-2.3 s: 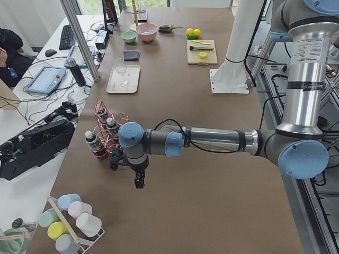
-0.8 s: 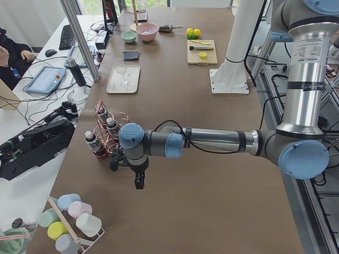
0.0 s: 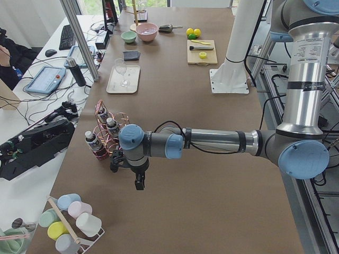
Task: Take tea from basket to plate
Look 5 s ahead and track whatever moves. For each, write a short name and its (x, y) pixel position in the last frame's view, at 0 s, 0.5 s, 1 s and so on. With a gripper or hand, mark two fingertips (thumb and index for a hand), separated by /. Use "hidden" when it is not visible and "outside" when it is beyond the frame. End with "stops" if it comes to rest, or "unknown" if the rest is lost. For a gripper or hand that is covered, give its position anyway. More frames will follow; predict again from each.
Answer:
robot's left gripper: (142, 187)/(144, 168) (142, 187)/(144, 168) (142, 187)/(144, 169) (142, 187)/(144, 169) (141, 186)/(143, 168) (141, 187)/(143, 168) (140, 186)/(142, 168) (138, 185)/(141, 167) (130, 176)/(135, 159) (115, 162)/(129, 150) (100, 131)/(119, 125)

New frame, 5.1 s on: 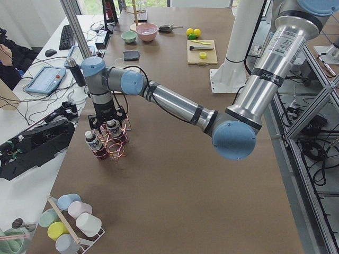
copper wire basket: (112, 132) (112, 132) (112, 132) (112, 132) (112, 132) (115, 127) (120, 117) (125, 107) (135, 99) (147, 92) (160, 85)
tea bottle with white cap: hidden hidden (105, 118) (105, 118) (105, 118) (107, 113) (112, 104) (117, 94) (126, 87) (138, 82) (150, 76)
tea bottle with white cap: (116, 131) (116, 131) (116, 131) (116, 131) (116, 131) (119, 126) (125, 116) (131, 105) (140, 97) (153, 90) (165, 83)
tea bottle with white cap: (96, 146) (96, 146) (96, 146) (96, 146) (96, 146) (100, 141) (106, 130) (113, 120) (123, 111) (138, 104) (152, 96)
robot's left gripper: (99, 128)/(119, 123) (89, 113)/(109, 113) (81, 109)/(100, 109) (85, 114)/(103, 113) (89, 113)/(104, 112) (95, 111)/(100, 111) (94, 108)/(99, 108) (103, 90)/(108, 90) (125, 68)/(129, 68) (137, 63)/(141, 63) (151, 62)/(155, 61)

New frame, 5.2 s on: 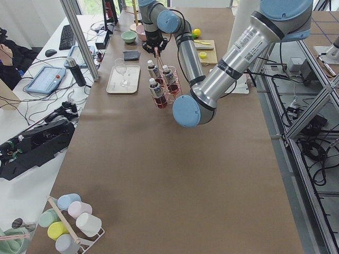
copper wire basket: (165, 83) (169, 78) (168, 74) (167, 71) (169, 71) (171, 71) stops
tea bottle with white cap: (155, 74) (158, 69) (158, 64) (156, 62) (158, 62) (160, 63) stops
tea bottle with white cap: (170, 80) (174, 74) (173, 70) (172, 68) (174, 68) (176, 68) stops
tea bottle with white cap: (158, 94) (163, 88) (163, 83) (162, 80) (164, 80) (166, 80) stops
human hand on the right: outside (24, 58)/(30, 61) (18, 52)/(22, 54) (10, 46)/(14, 48) (6, 47)/(9, 48) (2, 47)/(5, 48) outside outside outside outside (28, 60)/(31, 61)
robot's left gripper: (155, 58)/(159, 57) (161, 54)/(165, 53) (163, 50)/(167, 49) stops
robot's right gripper: outside outside outside outside outside outside outside outside (162, 14)/(164, 10) (161, 28)/(164, 24) (161, 45)/(165, 40)

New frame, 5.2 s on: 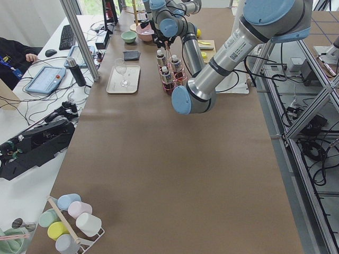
copper wire basket: (172, 71) (172, 72) (173, 72) (173, 72) (173, 72) (173, 72) (173, 72) (170, 73) (165, 74) (157, 78) (151, 93)
tea bottle with white cap: (162, 63) (163, 63) (163, 63) (163, 61) (162, 56) (156, 53) (145, 50) (137, 52) (130, 58) (127, 62) hidden
tea bottle with white cap: (177, 68) (177, 68) (178, 68) (178, 68) (178, 68) (178, 68) (178, 68) (175, 69) (170, 71) (163, 76) (156, 90)
tea bottle with white cap: (167, 80) (167, 80) (168, 80) (168, 80) (168, 80) (168, 81) (167, 81) (164, 82) (159, 84) (152, 90) (144, 106)
robot's left gripper: (165, 50)/(169, 49) (166, 50)/(169, 49) (166, 52)/(169, 52) (166, 53)/(169, 52) (166, 53)/(169, 52) (166, 52)/(169, 51) (167, 50)/(170, 49) (164, 47)/(168, 47) (159, 48)/(162, 47) (153, 53)/(157, 52) (146, 72)/(150, 71)
robot's right gripper: (160, 49)/(165, 43) (156, 55)/(161, 49) (158, 57)/(162, 51) (163, 55)/(165, 53) (159, 45)/(162, 43) (153, 32)/(155, 31) (140, 36)/(141, 34) (133, 44)/(134, 42) (126, 49)/(126, 47) (125, 51)/(125, 48) (126, 53)/(125, 50)

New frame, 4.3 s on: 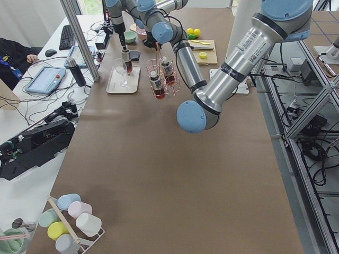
copper wire basket: (163, 75) (153, 84) (149, 101) (139, 113) (127, 121) (122, 125) (118, 129) (113, 133) stops
tea bottle with white cap: (168, 71) (158, 82) (154, 98) (145, 110) (133, 119) (128, 123) (124, 126) (119, 130) stops
tea bottle with white cap: (157, 85) (147, 97) (141, 115) (130, 127) (115, 135) (110, 139) (105, 143) (100, 146) (102, 144) stops
human hand on the right: (28, 60)/(32, 61) (28, 60)/(32, 61) (28, 60)/(32, 61) (25, 58)/(29, 59) (21, 53)/(24, 55) (15, 53)/(19, 54) (10, 52)/(13, 54) (5, 51)/(9, 54) stops
robot's left gripper: (157, 50)/(160, 49) (150, 62)/(153, 61) (141, 80)/(145, 79) (126, 94)/(131, 93) (109, 97)/(114, 97) (97, 106)/(102, 106) (94, 113)/(98, 113) (93, 114)/(97, 114) (86, 113)/(103, 113) (92, 114)/(110, 111) (88, 111)/(106, 104)
robot's right gripper: (125, 50)/(125, 47) (125, 52)/(125, 49) (126, 53)/(124, 47) (132, 39)/(130, 33) (152, 23)/(150, 18) (169, 6)/(168, 2) outside outside stops

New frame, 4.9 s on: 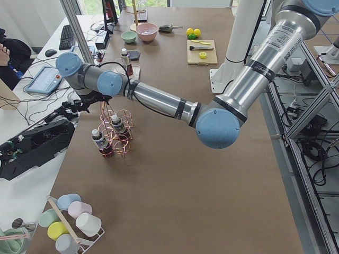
robot's left gripper: (90, 112)/(108, 105) (84, 122)/(100, 109) (92, 143)/(100, 124) (105, 165)/(105, 145) (114, 178)/(113, 158) (125, 181)/(125, 163) (137, 189)/(138, 170) (146, 193)/(146, 174) stops

